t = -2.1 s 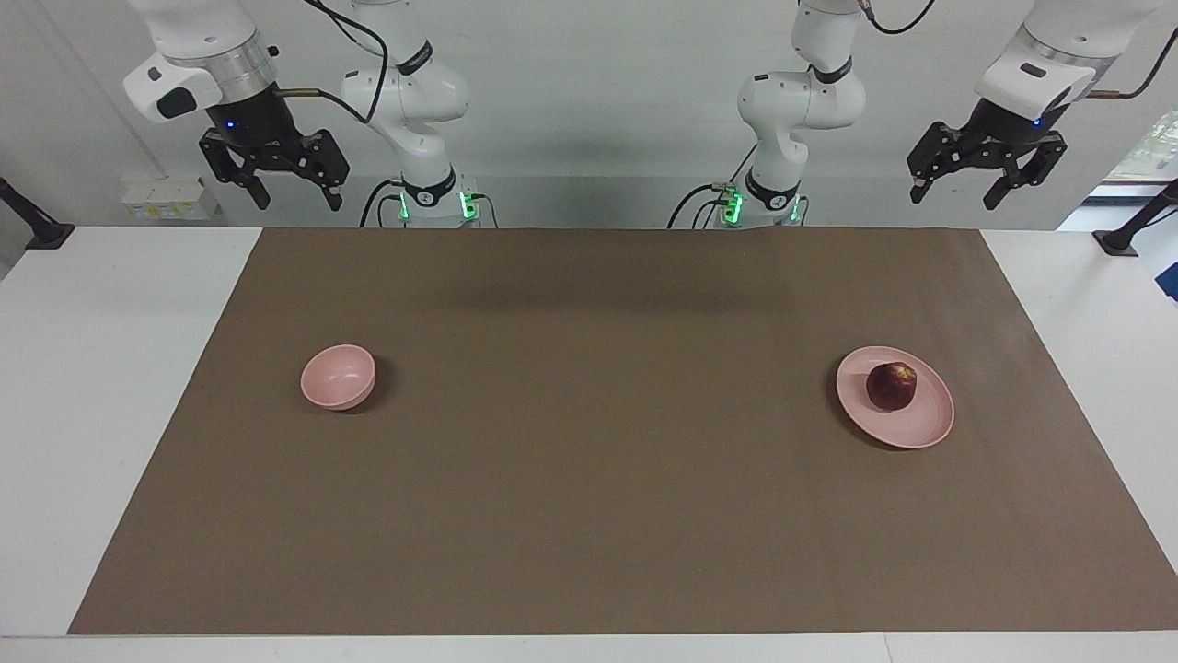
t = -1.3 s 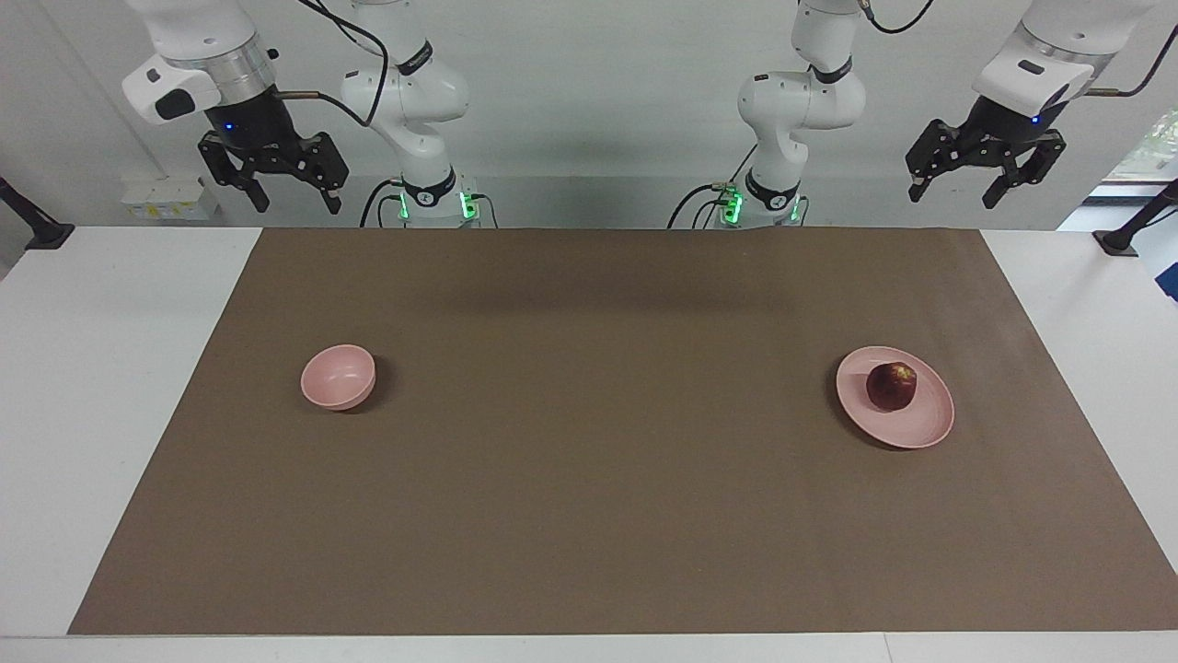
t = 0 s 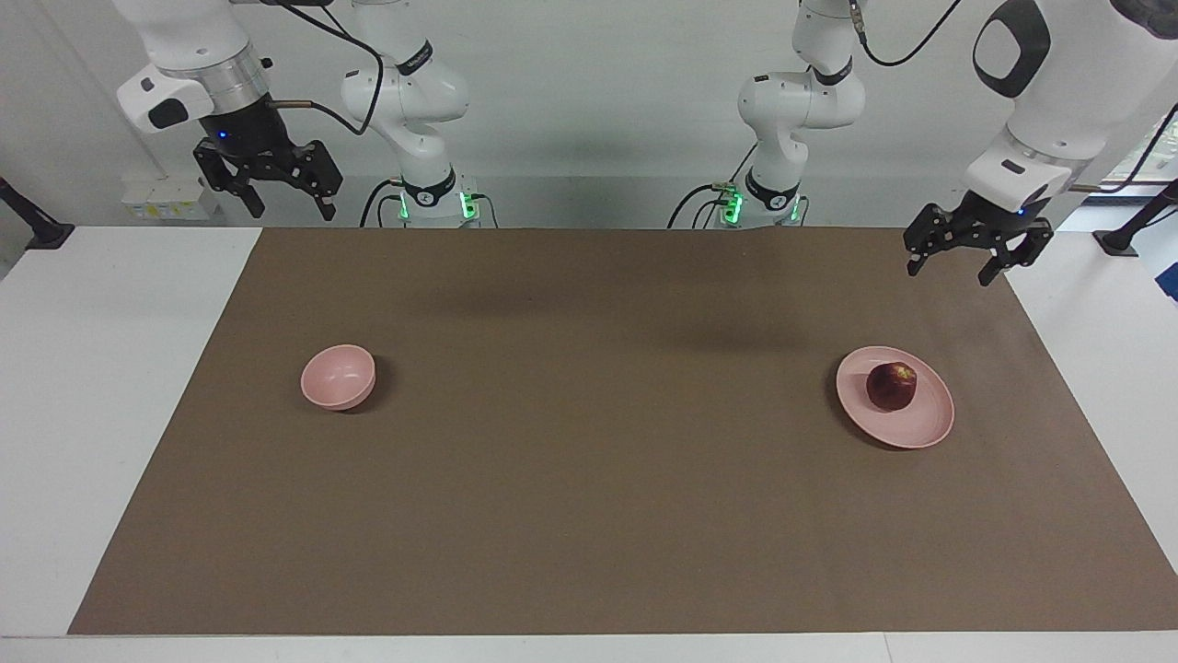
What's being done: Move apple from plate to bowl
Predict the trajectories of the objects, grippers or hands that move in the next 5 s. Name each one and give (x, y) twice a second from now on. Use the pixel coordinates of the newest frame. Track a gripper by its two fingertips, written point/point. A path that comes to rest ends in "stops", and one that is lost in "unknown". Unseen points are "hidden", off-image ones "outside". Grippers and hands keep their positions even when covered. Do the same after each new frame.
dark red apple: (891, 385) (891, 385) (891, 385) (891, 385) (894, 387) (889, 373) (797, 364) (702, 340) (669, 321) (638, 309) (625, 304)
robot's left gripper: (916, 275)/(982, 283) (919, 329)/(978, 340) (886, 375)/(940, 385) (873, 384)/(921, 392) (883, 385)/(919, 392) (858, 365)/(891, 375) (770, 356)/(797, 371) (705, 334)/(724, 354) (655, 306)/(671, 329) (627, 297)/(645, 323) (604, 286)/(623, 313)
robot's right gripper: (262, 213)/(328, 216) (263, 215)/(328, 217) (290, 237)/(354, 239) (347, 275)/(407, 276) (371, 276)/(427, 280) (422, 263)/(468, 268) (501, 250)/(525, 271) (547, 278)/(559, 317) (588, 297)/(599, 341) (601, 296)/(613, 340) (605, 291)/(616, 335)

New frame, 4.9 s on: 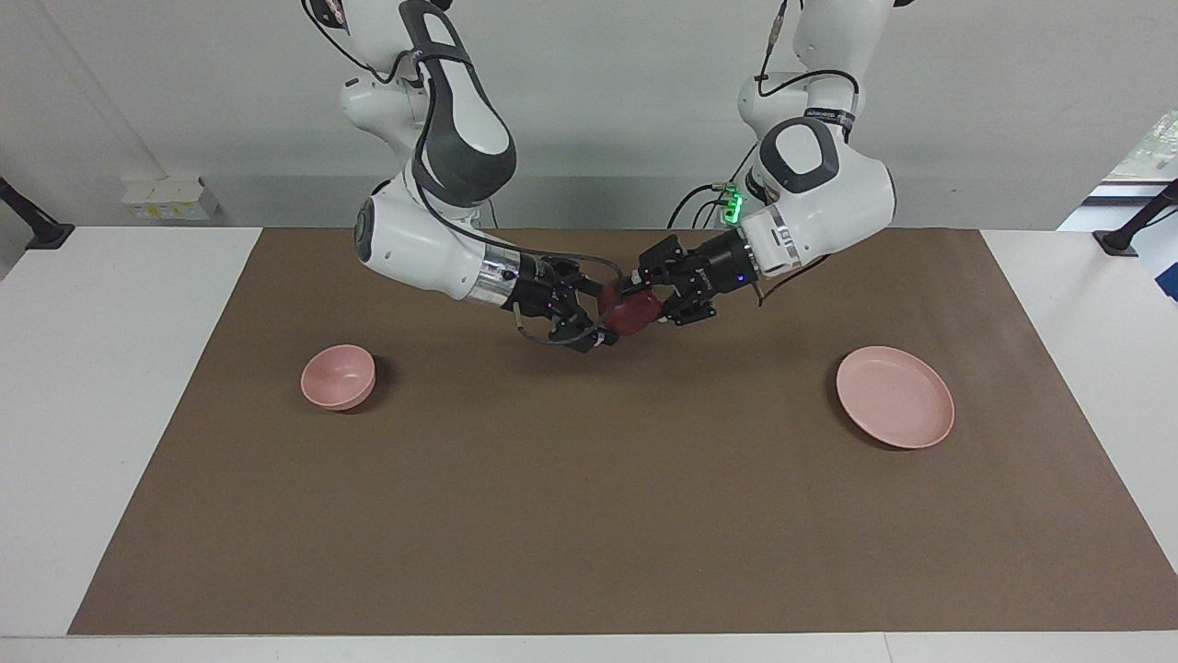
dark red apple: (628, 306) (611, 296) (611, 295) (611, 295) (604, 294) (591, 302) (551, 315) (459, 341) (327, 360) (330, 371) (333, 378)
robot's left gripper: (606, 287)/(625, 315) (600, 284)/(619, 311) (601, 284)/(620, 311) (594, 271)/(620, 309) (590, 268)/(622, 308) (611, 286)/(652, 321) (672, 317)/(723, 348) (766, 332)/(828, 353) (835, 303)/(901, 318) (862, 232)/(930, 245) (880, 218)/(948, 227)
robot's right gripper: (604, 292)/(616, 336) (606, 288)/(618, 330) (610, 290)/(619, 325) (610, 290)/(619, 324) (605, 291)/(616, 324) (588, 302)/(600, 332) (507, 337)/(527, 358) (384, 349)/(420, 358) (309, 365)/(349, 370) (312, 377)/(350, 382) (317, 382)/(354, 387)

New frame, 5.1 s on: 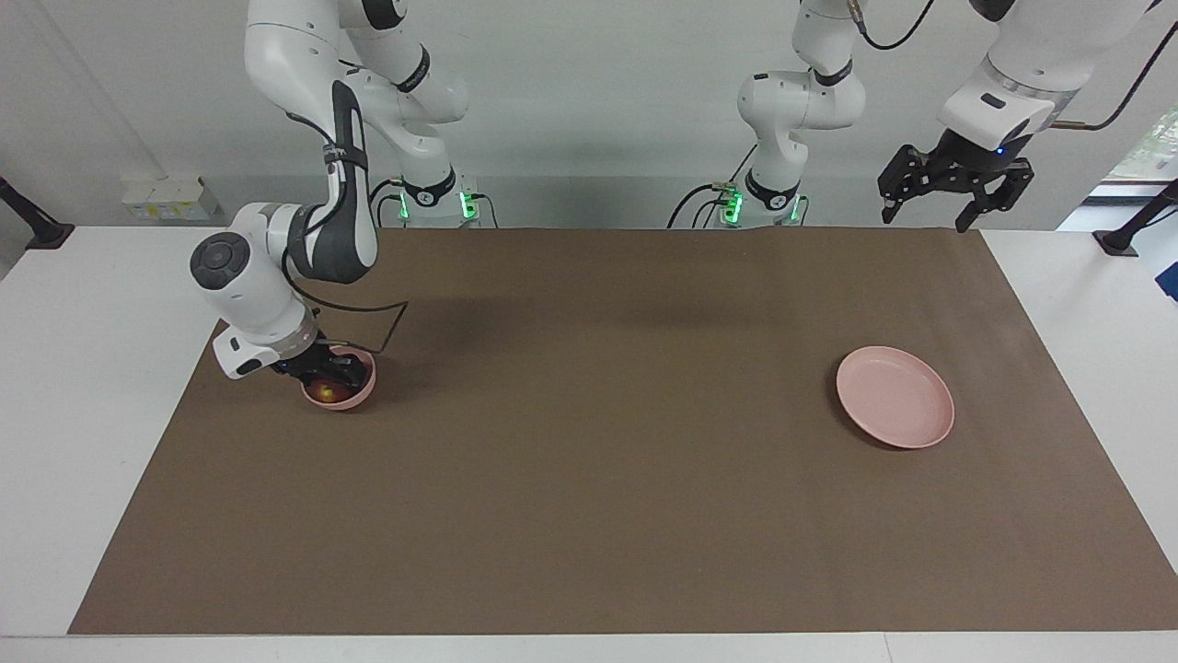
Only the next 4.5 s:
robot's left gripper: (885, 218)/(954, 226) (912, 221)/(980, 226) stops
robot's right gripper: (316, 383)/(354, 388) (307, 380)/(357, 387) (279, 327)/(340, 334) (253, 229)/(320, 238) (245, 195)/(311, 204) (264, 203)/(329, 208) stops

